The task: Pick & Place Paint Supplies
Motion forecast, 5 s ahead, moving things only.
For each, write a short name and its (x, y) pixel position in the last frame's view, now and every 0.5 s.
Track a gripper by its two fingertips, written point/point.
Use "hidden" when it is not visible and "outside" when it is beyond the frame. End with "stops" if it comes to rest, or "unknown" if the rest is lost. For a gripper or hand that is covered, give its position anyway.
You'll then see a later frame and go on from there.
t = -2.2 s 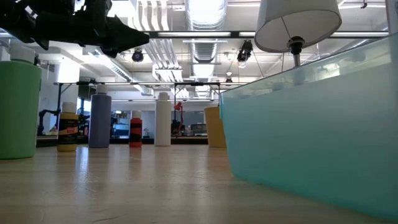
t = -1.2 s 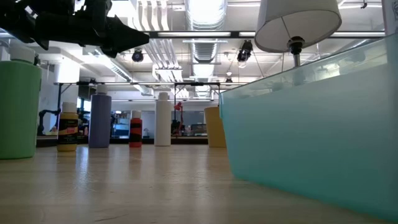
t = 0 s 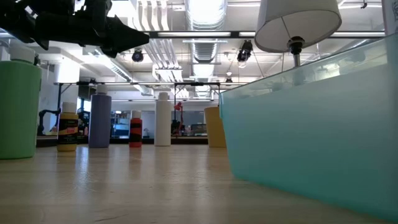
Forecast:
robot's right gripper: outside (342, 1)/(340, 13) (343, 16)/(350, 25) (353, 50)/(366, 54) (344, 54)/(356, 60) (336, 72)/(349, 74) (333, 77)/(348, 80) (335, 92)/(348, 94) (332, 99)/(347, 101) (330, 104)/(343, 105) (336, 114)/(345, 113)

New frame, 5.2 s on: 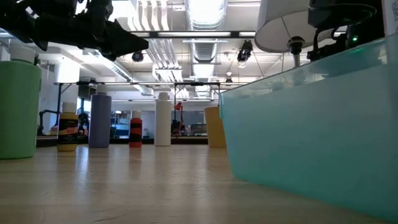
robot's right gripper: (337, 113)/(345, 112) (339, 111)/(344, 111) (343, 83)/(346, 86) (330, 18)/(329, 25) outside outside outside outside outside outside outside

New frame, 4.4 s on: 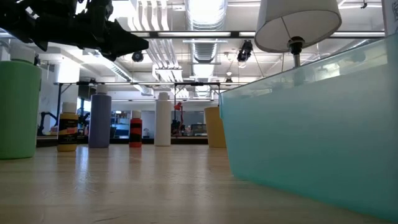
robot's right gripper: outside outside outside outside outside outside (324, 22)/(318, 28) (291, 50)/(293, 55) (275, 71)/(281, 77) (270, 81)/(279, 86) (270, 91)/(277, 94)

